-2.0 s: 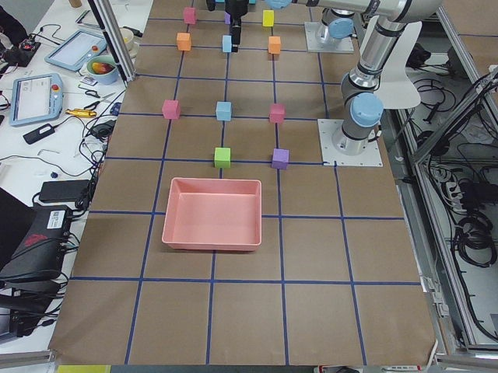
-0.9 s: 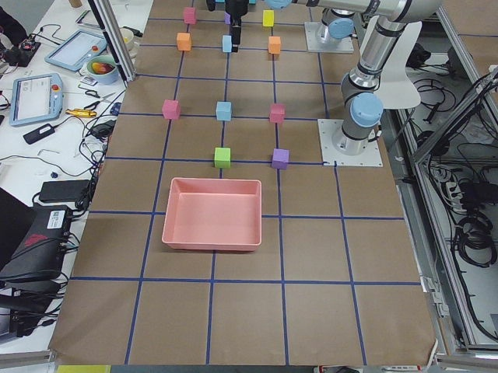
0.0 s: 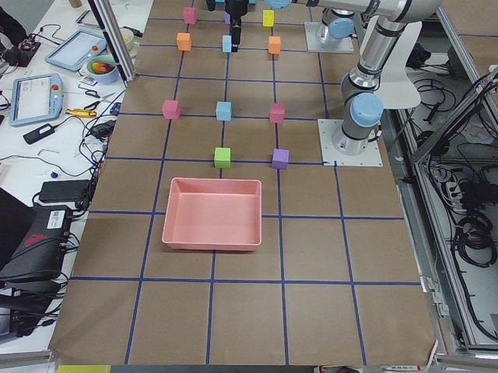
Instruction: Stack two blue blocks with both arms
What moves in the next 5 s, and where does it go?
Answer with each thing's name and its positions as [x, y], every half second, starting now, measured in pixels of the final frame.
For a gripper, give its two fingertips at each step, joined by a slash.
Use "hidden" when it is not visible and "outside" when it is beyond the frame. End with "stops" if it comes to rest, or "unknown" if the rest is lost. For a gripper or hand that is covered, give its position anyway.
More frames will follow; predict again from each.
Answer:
light blue block: [229, 44] [229, 44] [229, 44] [229, 44] [229, 44] [229, 45] [228, 52] [228, 59] [228, 67] [230, 75] [230, 75]
left gripper: outside outside outside [223, 23]/[224, 16] [224, 36]/[225, 29] [225, 47]/[226, 40] [225, 54]/[227, 47] [225, 61]/[227, 55] [225, 69]/[228, 62] [227, 77]/[229, 70] [227, 78]/[229, 69]

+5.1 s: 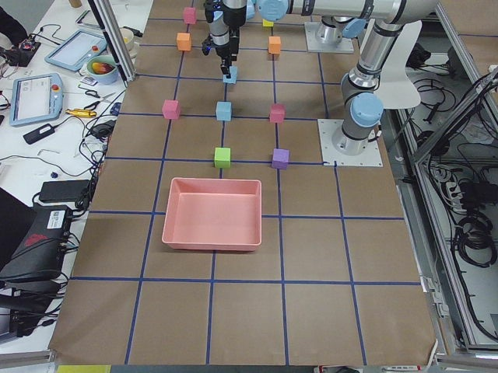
light blue block: [223, 111] [223, 111] [223, 111] [223, 111] [224, 106] [226, 87] [227, 68] [229, 63] stops
left gripper: [227, 78]/[229, 69] [224, 64]/[225, 56] [222, 33]/[223, 26] [222, 14]/[223, 8] outside outside outside outside outside outside outside
right gripper: [233, 61]/[234, 52] [228, 97]/[229, 87] [226, 111]/[227, 100] [225, 118]/[225, 106] [225, 113]/[225, 102] [226, 94]/[226, 84] [228, 75]/[228, 65] [229, 70]/[230, 60] stops

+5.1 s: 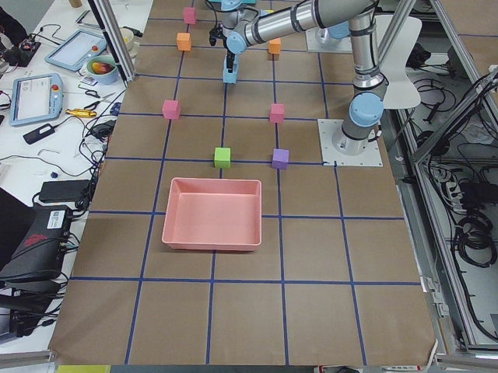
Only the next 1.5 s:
right gripper: [230, 72]/[231, 59] [232, 64]/[233, 53] [234, 56]/[235, 46] [236, 51]/[236, 43]

